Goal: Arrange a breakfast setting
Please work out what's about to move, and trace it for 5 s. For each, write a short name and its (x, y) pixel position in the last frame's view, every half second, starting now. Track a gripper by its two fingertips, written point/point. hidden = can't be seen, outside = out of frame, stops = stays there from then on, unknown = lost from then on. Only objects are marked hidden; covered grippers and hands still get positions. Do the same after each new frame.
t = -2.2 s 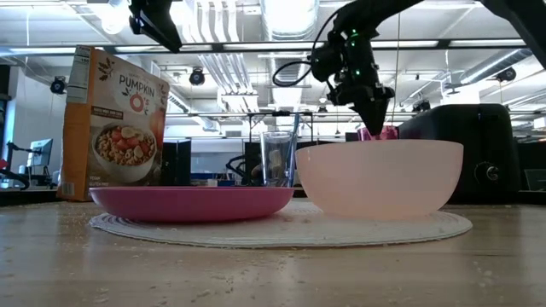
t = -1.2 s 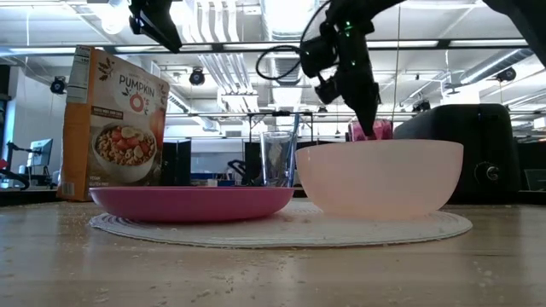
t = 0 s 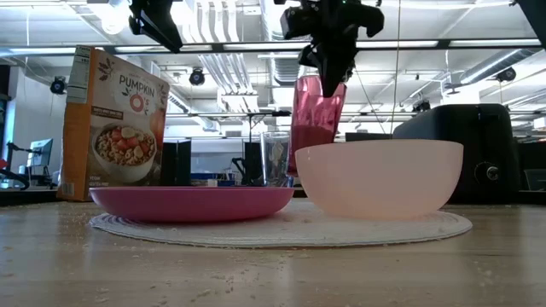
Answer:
pink faceted plastic cup: (315, 125) (299, 134) (305, 145) stops
robot's left gripper: (178, 52)/(181, 48) (178, 52)/(181, 48) (178, 53)/(180, 48) (178, 52)/(180, 48) (178, 53)/(180, 48) (175, 57)/(177, 52) (189, 65)/(191, 59) (203, 56)/(205, 49) (203, 63)/(204, 56) stops
robot's right gripper: (326, 89)/(326, 89) (312, 92)/(312, 92) (315, 102)/(315, 102) (315, 101)/(312, 103) (319, 80)/(316, 83) (336, 57)/(333, 60) (363, 54)/(361, 58) (391, 62)/(389, 66) (395, 59)/(393, 63) (395, 71)/(393, 75) (404, 77)/(401, 81)

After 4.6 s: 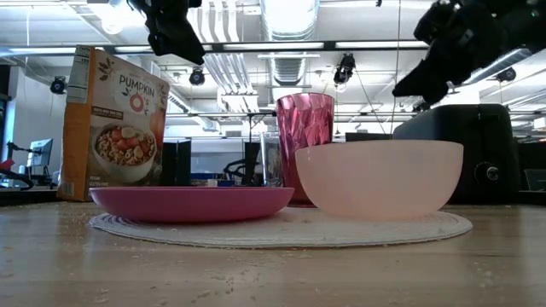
robot's left gripper: (203, 63)/(204, 56) (203, 65)/(204, 58) (205, 69)/(207, 62) (205, 69)/(207, 62) (207, 67)/(209, 60) (208, 68)/(212, 61) (171, 99)/(176, 93) (119, 118)/(134, 120) (85, 105)/(111, 113) (71, 110)/(101, 118) (60, 118)/(92, 123)
robot's right gripper: (394, 72)/(392, 76) (405, 78)/(402, 81) (414, 85)/(411, 88) (420, 80)/(417, 83) (422, 89)/(419, 92) stops

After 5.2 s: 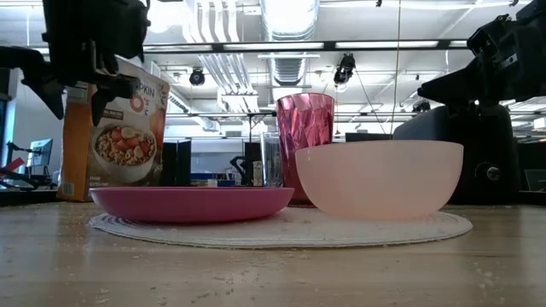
robot's left gripper: (63, 118)/(94, 124) (78, 110)/(105, 117) (71, 113)/(99, 121) (68, 114)/(97, 122) (100, 114)/(124, 123) (128, 80)/(150, 89) (129, 44)/(147, 51) (114, 48)/(136, 57) (107, 61)/(129, 69) (101, 79)/(124, 89) (112, 92)/(126, 96)

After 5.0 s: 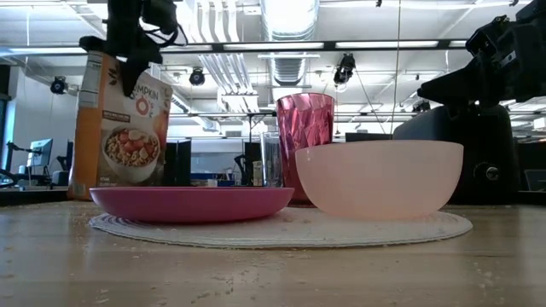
orange and white Pumpkin O's cereal bag: (121, 130) (154, 128) (173, 125) (179, 122) stops
robot's left gripper: (112, 92)/(126, 96) (154, 93)/(154, 93) (172, 86)/(172, 86) (176, 84)/(176, 84) (173, 84)/(177, 81) (175, 57)/(184, 49) (140, 17)/(150, 5) (108, 42)/(123, 35) (91, 105)/(110, 105) (108, 127)/(140, 129) (125, 129)/(155, 132)

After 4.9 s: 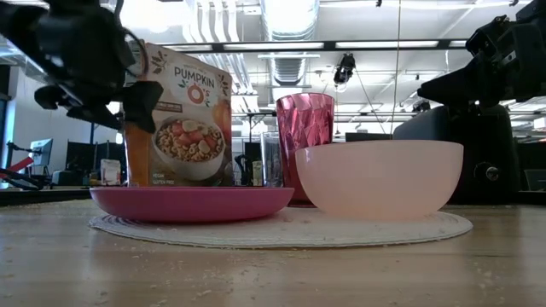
orange and white Pumpkin O's cereal bag: (178, 123) (178, 123) (168, 123) (172, 110) (182, 66) (196, 31) (214, 7) (219, 0) (208, 0) (235, 0) (273, 0)
robot's left gripper: (122, 127)/(153, 131) (139, 131)/(168, 132) (151, 134)/(164, 135) (164, 121)/(164, 121) (174, 58)/(174, 58) outside outside outside outside outside outside

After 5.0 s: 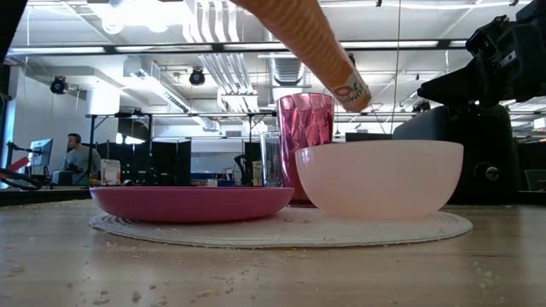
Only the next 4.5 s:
orange and white Pumpkin O's cereal bag: (273, 0) (305, 0) (325, 0) (338, 0) (349, 0) (356, 2) (365, 6) (359, 7) (313, 8) (248, 12)

